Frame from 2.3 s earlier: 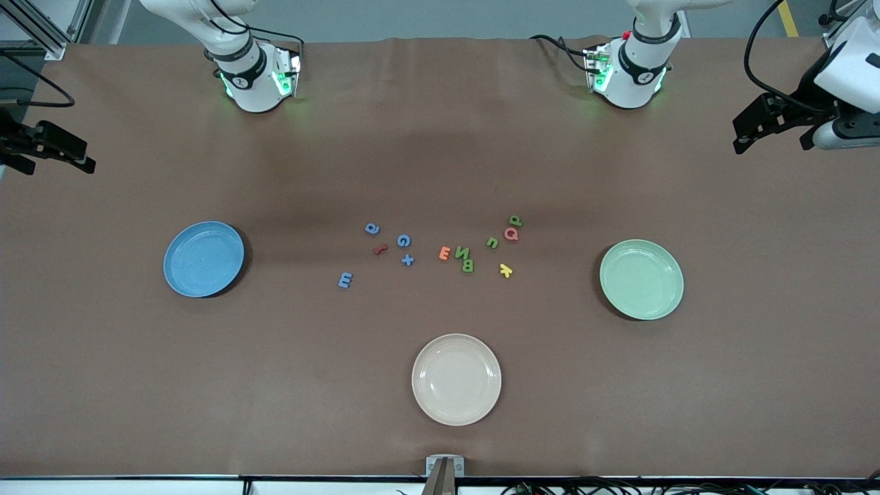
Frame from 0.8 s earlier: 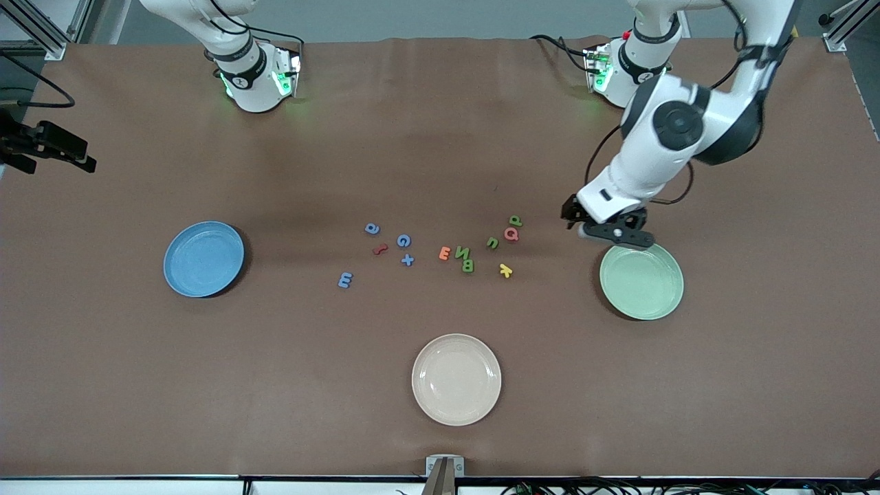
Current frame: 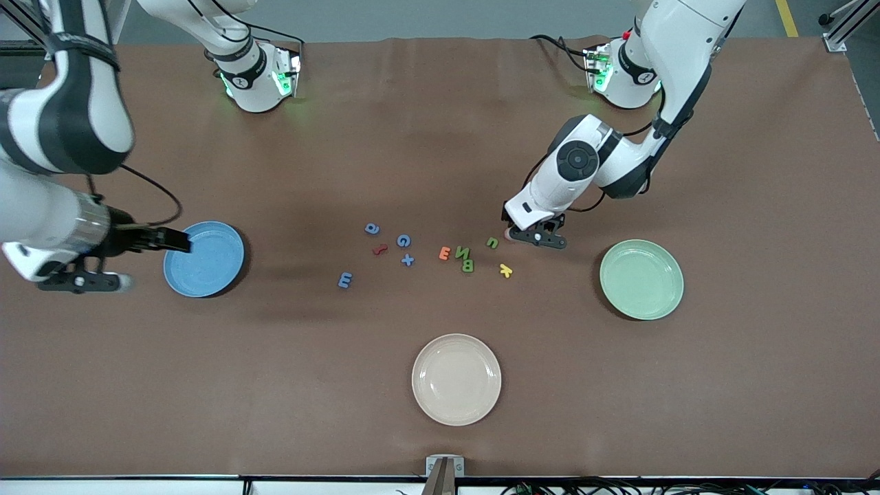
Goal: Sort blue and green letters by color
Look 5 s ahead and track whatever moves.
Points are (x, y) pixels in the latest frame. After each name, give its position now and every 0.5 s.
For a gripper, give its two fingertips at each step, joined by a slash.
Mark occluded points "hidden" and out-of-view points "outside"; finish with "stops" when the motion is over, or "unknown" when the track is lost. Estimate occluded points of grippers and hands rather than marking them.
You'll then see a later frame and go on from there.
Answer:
blue letter E: (345, 279) (345, 279) (345, 279) (345, 279) (345, 279) (345, 279) (343, 278) hidden (216, 256) (229, 260) (232, 261)
robot's left gripper: (511, 221)/(536, 226) (511, 214)/(532, 219) (509, 212)/(531, 216) (510, 212)/(530, 216) (510, 215)/(526, 219) (515, 222)/(528, 225) (549, 233)/(563, 234) (621, 253)/(636, 255) (641, 260)/(654, 262) (629, 258)/(667, 264) (563, 245)/(602, 243)
robot's right gripper: (139, 247)/(184, 247) (251, 267)/(291, 272) (305, 278)/(340, 283) (324, 278)/(355, 283) (329, 278)/(354, 283) (335, 280)/(350, 283) (336, 280)/(346, 281) (255, 275)/(266, 275) (208, 262)/(219, 261) (197, 257)/(224, 255) (223, 249)/(260, 249)

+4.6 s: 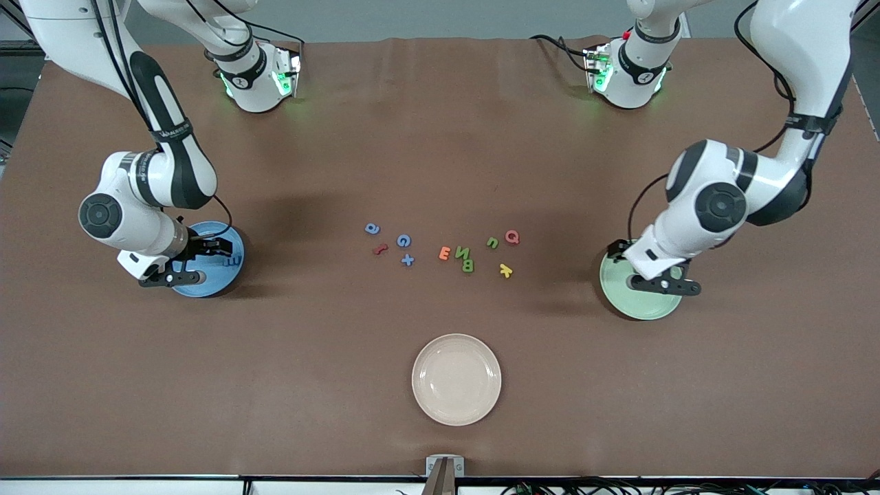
blue lowercase letter g: (373, 228) (373, 228) (373, 228) (373, 228) (373, 228) (373, 228) (373, 228) hidden hidden (191, 246) (189, 246)
robot's left gripper: (616, 256)/(656, 260) (544, 242)/(582, 239) (497, 238)/(531, 227) (487, 242)/(510, 222) (486, 237)/(500, 218) (484, 242)/(496, 224) (489, 245)/(500, 228) (491, 242)/(496, 234) (501, 252)/(506, 243) (560, 273)/(567, 265) (620, 272)/(627, 264)
robot's right gripper: (195, 256)/(227, 253) (248, 243)/(285, 245) (316, 222)/(352, 229) (349, 224)/(382, 232) (353, 227)/(384, 236) (360, 225)/(385, 232) (366, 228)/(381, 232) (360, 227)/(373, 231) (303, 234)/(317, 236) (208, 249)/(222, 248) (176, 250)/(192, 249)

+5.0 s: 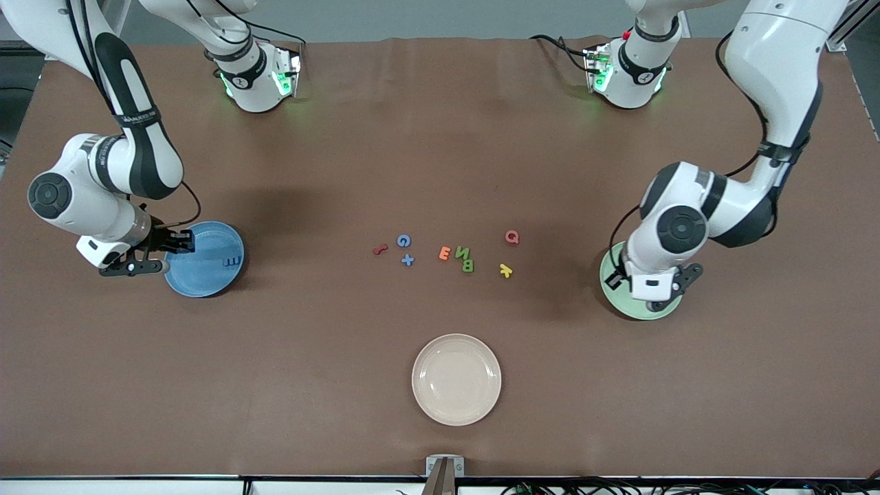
blue lowercase letter g: (188, 246) (203, 260) stops
robot's left gripper: (619, 272)/(627, 264) (636, 268)/(644, 261) (637, 271)/(649, 263) (623, 280)/(654, 259) (570, 269)/(603, 252) (498, 243)/(529, 237) (478, 247)/(502, 245) (463, 253)/(486, 252) (465, 261)/(485, 261) (461, 262)/(481, 261) (466, 263)/(477, 263)
robot's right gripper: (176, 250)/(192, 249) (171, 247)/(207, 244) (245, 237)/(282, 239) (335, 225)/(371, 232) (374, 233)/(407, 242) (387, 237)/(418, 246) (389, 237)/(418, 246) (391, 238)/(417, 246) (393, 239)/(415, 246) (398, 243)/(409, 247) (350, 244)/(363, 249)

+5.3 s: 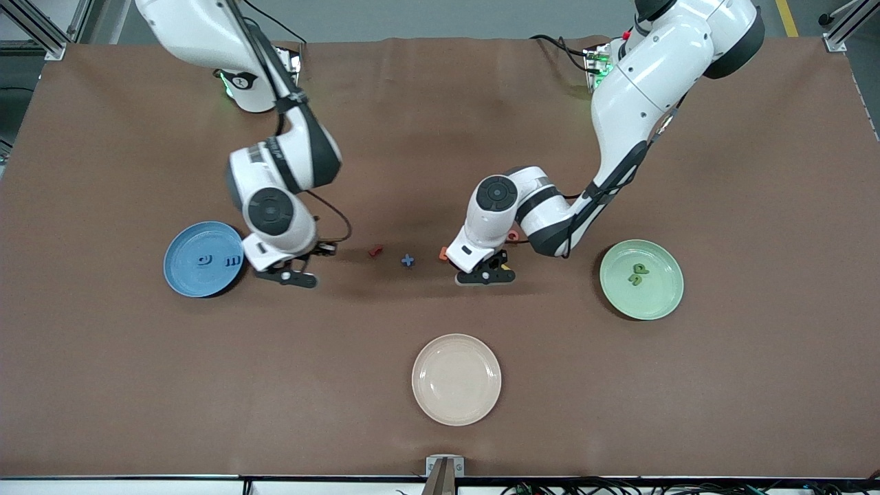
robot's left gripper: (471, 268)/(480, 268) (512, 289)/(523, 287) (593, 296)/(605, 293) (632, 283)/(643, 281) (644, 269)/(654, 266) (633, 267)/(657, 261) (587, 279)/(623, 266) (534, 281)/(565, 262) (504, 275)/(533, 254) (531, 279)/(560, 257) (532, 280)/(561, 259)
robot's right gripper: (301, 249)/(315, 251) (224, 243)/(238, 243) (194, 243)/(212, 243) (188, 245)/(225, 243) (241, 246)/(278, 249) (313, 244)/(349, 252) (361, 255)/(391, 266) (380, 255)/(404, 266) (392, 254)/(414, 266) (398, 254)/(418, 265) (404, 257)/(412, 262)

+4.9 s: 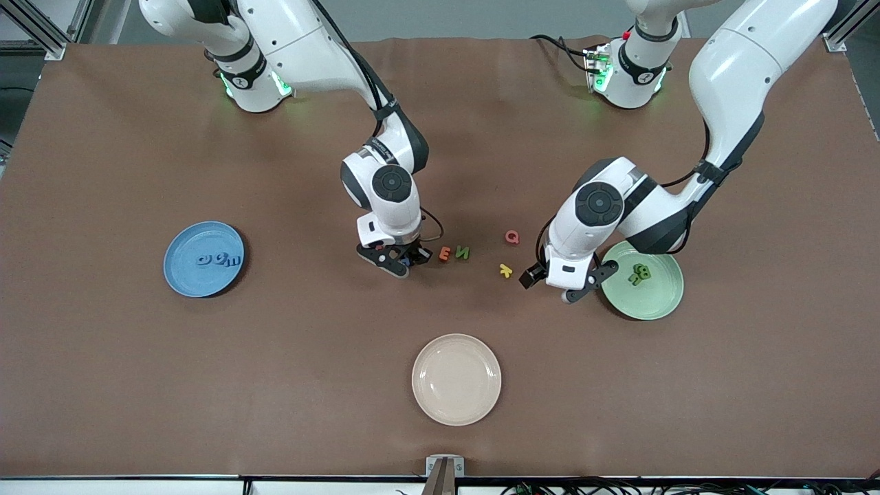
blue letter x: (407, 260) hidden hidden hidden hidden (197, 236) (208, 243) stops
robot's left gripper: (531, 280)/(560, 258) (529, 279)/(558, 258) (523, 278)/(551, 258) (520, 277)/(548, 257) (511, 269)/(539, 250) (496, 262)/(519, 245) (474, 255)/(492, 237) (463, 255)/(476, 236) (462, 253)/(473, 235) (460, 248)/(465, 240) (471, 256)/(473, 254)
robot's right gripper: (403, 257)/(413, 262) (395, 259)/(404, 263) (328, 261)/(338, 265) (263, 241)/(274, 242) (219, 239)/(229, 240) (188, 237)/(198, 237) (181, 236)/(207, 235) (173, 236)/(209, 234) (126, 232)/(169, 227) (78, 236)/(129, 231) (68, 239)/(120, 235)

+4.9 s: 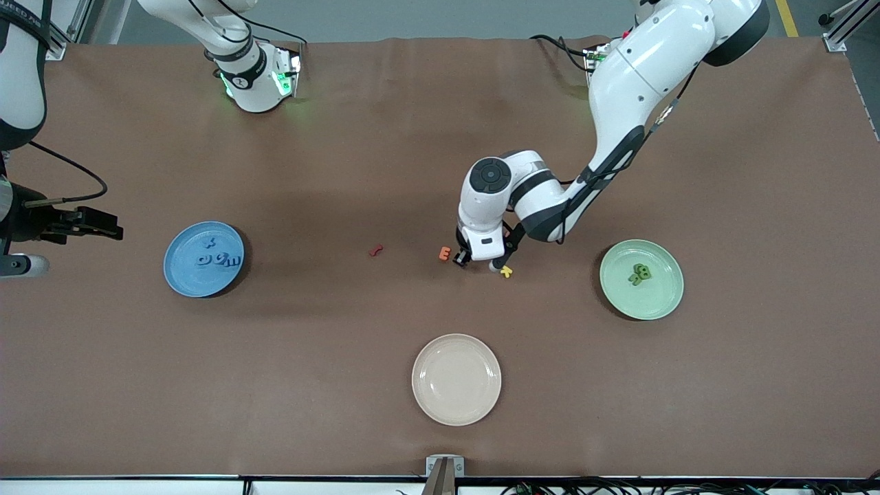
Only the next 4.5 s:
green letter N: hidden (463, 260) (463, 260) (462, 261) (464, 264) (465, 265) (465, 265) (465, 265) (465, 265) (529, 290)
robot's left gripper: (469, 254)/(470, 252) (471, 258)/(475, 253) (458, 253)/(467, 243) (455, 255)/(471, 239) (457, 257)/(472, 242) (457, 266)/(471, 251) (458, 266)/(471, 250) (459, 264)/(471, 250) (462, 263)/(470, 254) (494, 283)/(501, 273)
robot's right gripper: (68, 239)/(120, 235) (52, 240)/(105, 237) (53, 236)/(105, 234) (58, 237)/(110, 234) (61, 236)/(113, 231) (44, 215)/(99, 209) (40, 197)/(94, 192) (48, 198)/(102, 193) stops

